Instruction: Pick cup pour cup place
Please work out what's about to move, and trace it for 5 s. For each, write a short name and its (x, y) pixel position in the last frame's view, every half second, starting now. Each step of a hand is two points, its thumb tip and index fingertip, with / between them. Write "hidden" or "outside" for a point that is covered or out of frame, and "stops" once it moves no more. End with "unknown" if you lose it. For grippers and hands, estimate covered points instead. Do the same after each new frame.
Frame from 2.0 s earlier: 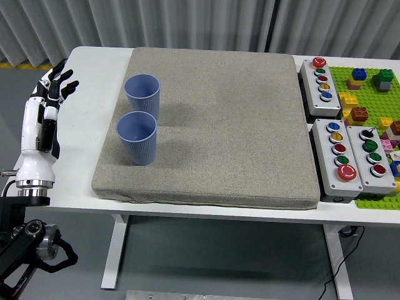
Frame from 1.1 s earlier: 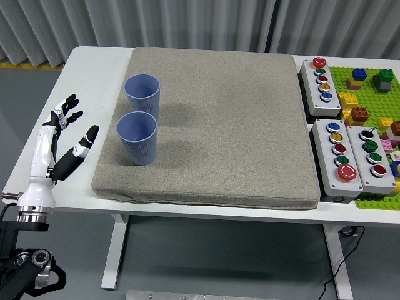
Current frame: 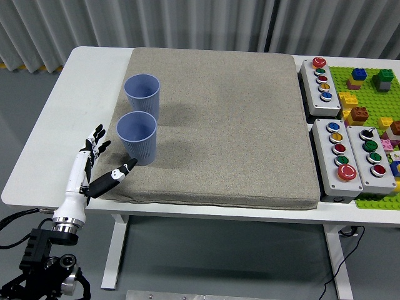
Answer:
blue ribbed cup: (138, 137) (138, 137) (138, 137) (138, 137) (138, 137) (140, 137) (138, 137) (140, 139) (135, 134) (101, 104) (86, 76)
white and black robot hand: (136, 160)/(101, 126) (148, 157)/(113, 120) (154, 158)/(122, 117) (157, 149)/(126, 111) (159, 143)/(127, 106) (163, 144)/(133, 107) (161, 141)/(134, 107) (162, 142)/(130, 118) (158, 137)/(126, 113) (126, 108)/(90, 81) (110, 86)/(77, 53)
human hand on the right: outside outside (341, 54)/(346, 59) (275, 46)/(279, 51) (259, 29)/(261, 39) (342, 26)/(341, 33) outside outside outside outside outside

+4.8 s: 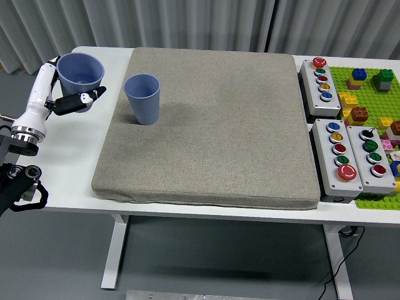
blue ribbed cup: (79, 81) (95, 68) (106, 64) (110, 64) (111, 64) (112, 64) (113, 67) (115, 64) (117, 61) stops
white and black robot hand: (105, 88)/(69, 58) (118, 84)/(90, 46) (126, 84)/(106, 43) (127, 86)/(113, 44) (126, 86)/(116, 43) (125, 86)/(119, 43) (124, 89)/(122, 46) (125, 86)/(125, 44) (126, 84)/(127, 41) (127, 83)/(132, 42) (125, 84)/(132, 44)

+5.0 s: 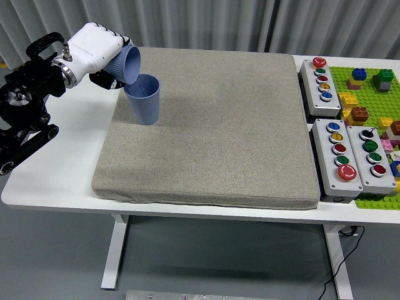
blue ribbed cup: (119, 62) (120, 62) (101, 42) (71, 26) (44, 46) (75, 90) (109, 121) (127, 137) (129, 142) (130, 143) (132, 144)
white and black robot hand: (125, 84)/(132, 44) (126, 84)/(133, 44) (117, 61)/(101, 20) (98, 34)/(55, 0) (75, 48)/(22, 20) (103, 91)/(55, 70) (134, 121)/(93, 104) (150, 137)/(113, 120) (153, 142)/(116, 125) (154, 143)/(118, 126) (155, 145)/(120, 127)

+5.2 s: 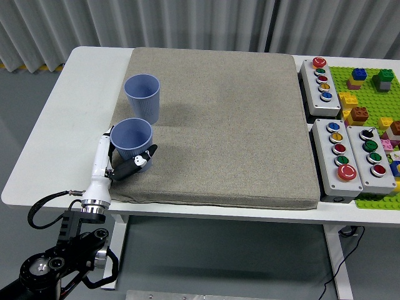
white and black robot hand: (156, 146)/(121, 127) (156, 146)/(122, 123) (155, 145)/(125, 112) (153, 143)/(121, 107) (144, 133)/(112, 97) (129, 105)/(94, 66) (113, 64)/(77, 18) (75, 36)/(26, 2) (55, 35)/(14, 0) (38, 44)/(39, 24) (28, 41)/(39, 28)

